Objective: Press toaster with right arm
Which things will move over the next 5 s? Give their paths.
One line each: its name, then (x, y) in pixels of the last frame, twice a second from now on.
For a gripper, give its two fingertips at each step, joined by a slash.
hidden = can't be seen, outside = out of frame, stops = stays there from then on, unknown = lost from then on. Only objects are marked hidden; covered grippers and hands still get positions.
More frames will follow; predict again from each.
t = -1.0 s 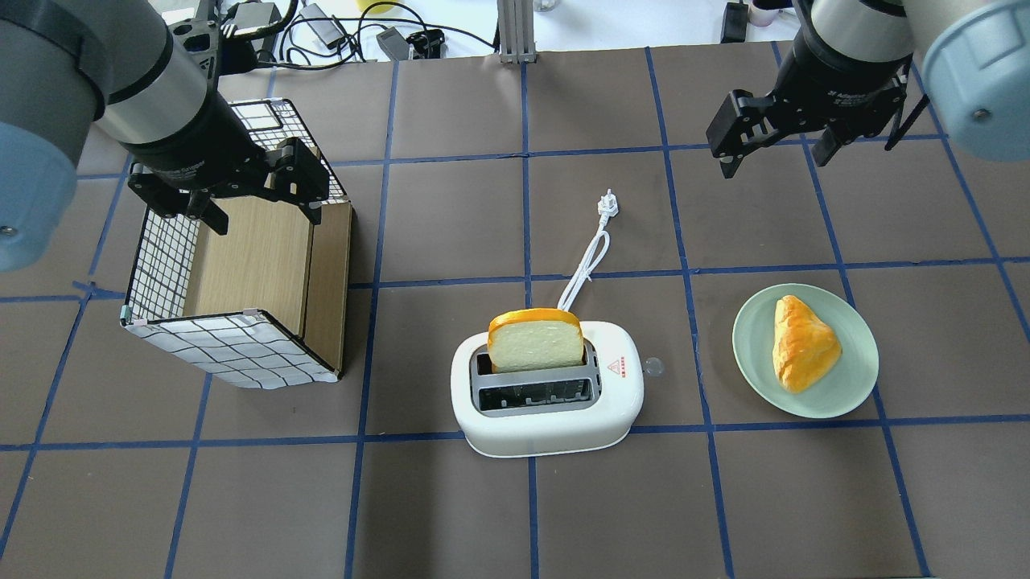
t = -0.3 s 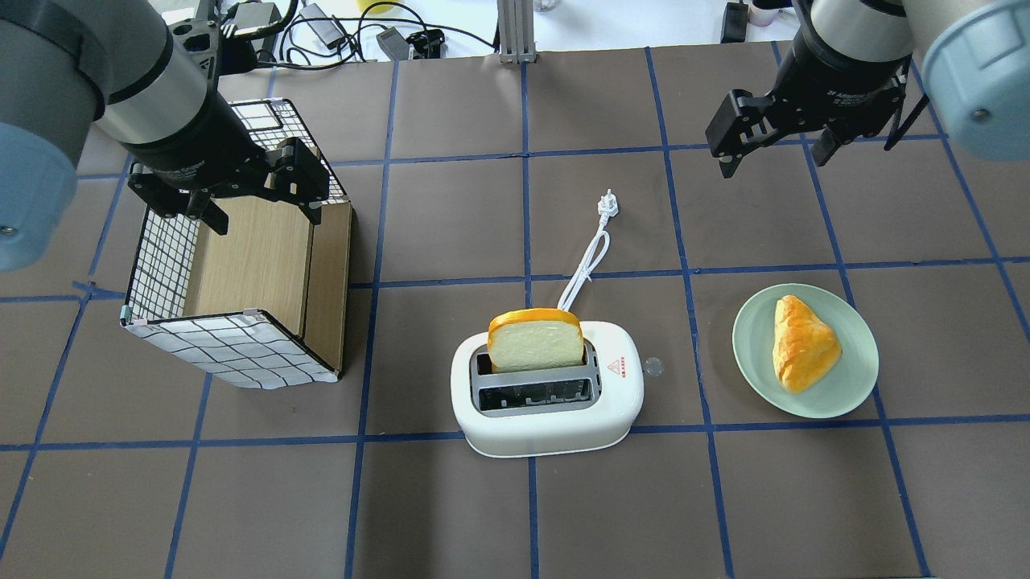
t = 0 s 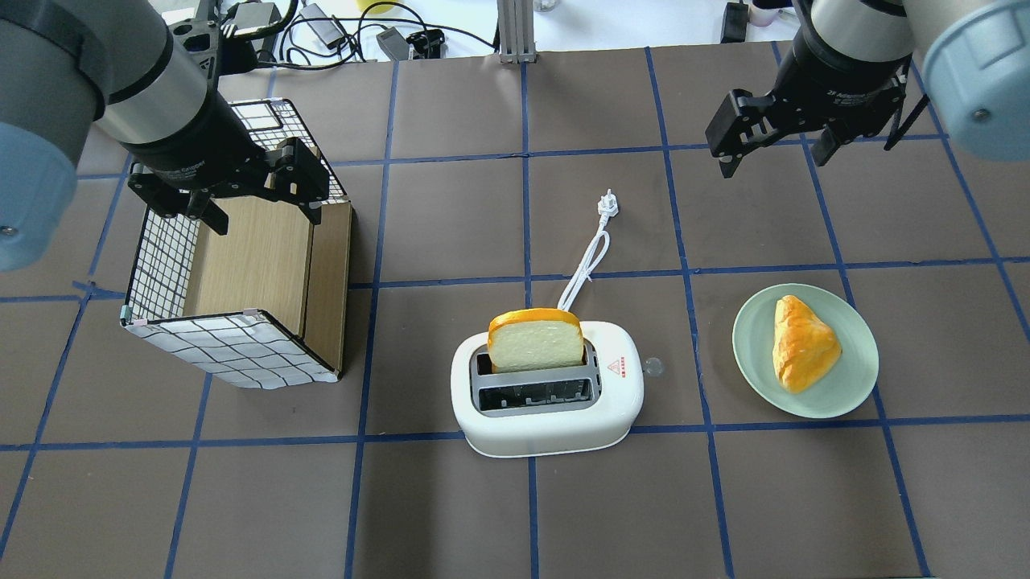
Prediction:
robot's right gripper: (729, 170)/(814, 159) (732, 177)/(819, 168) (755, 244)/(848, 241) (759, 342)/(823, 342) (736, 353)/(736, 353) (690, 349)/(691, 349) (666, 352)/(666, 352) (660, 352)/(660, 352) (658, 358)/(658, 358) (656, 366)/(657, 366) (654, 372)/(655, 372)

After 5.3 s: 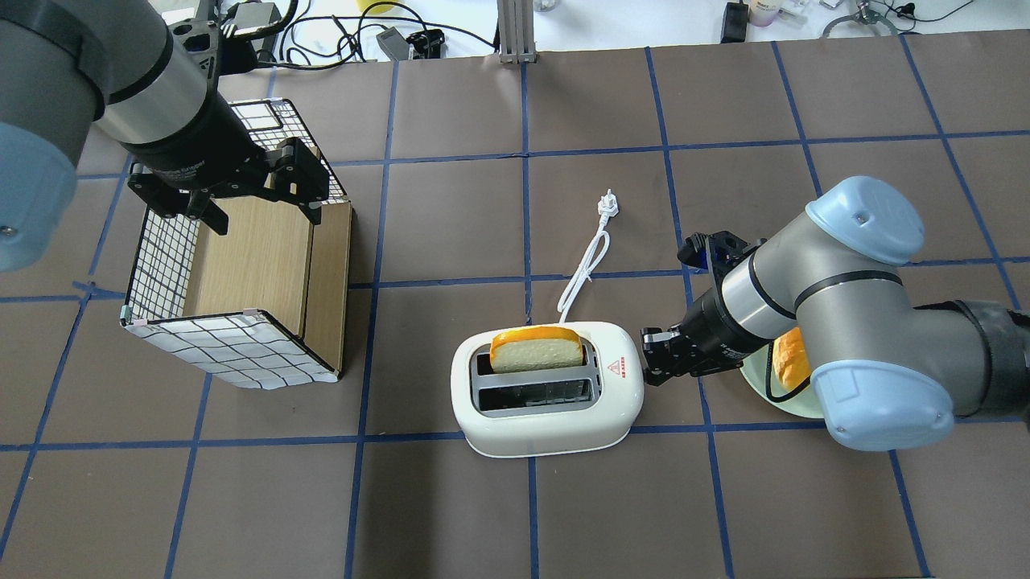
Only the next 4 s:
robot's right gripper: (653, 377)/(653, 377) (652, 383)/(652, 383) (659, 378)/(660, 378) (681, 339)/(681, 339) (720, 282)/(733, 284) (748, 201)/(835, 192) (747, 167)/(838, 145) (725, 154)/(814, 131) (734, 143)/(823, 131)

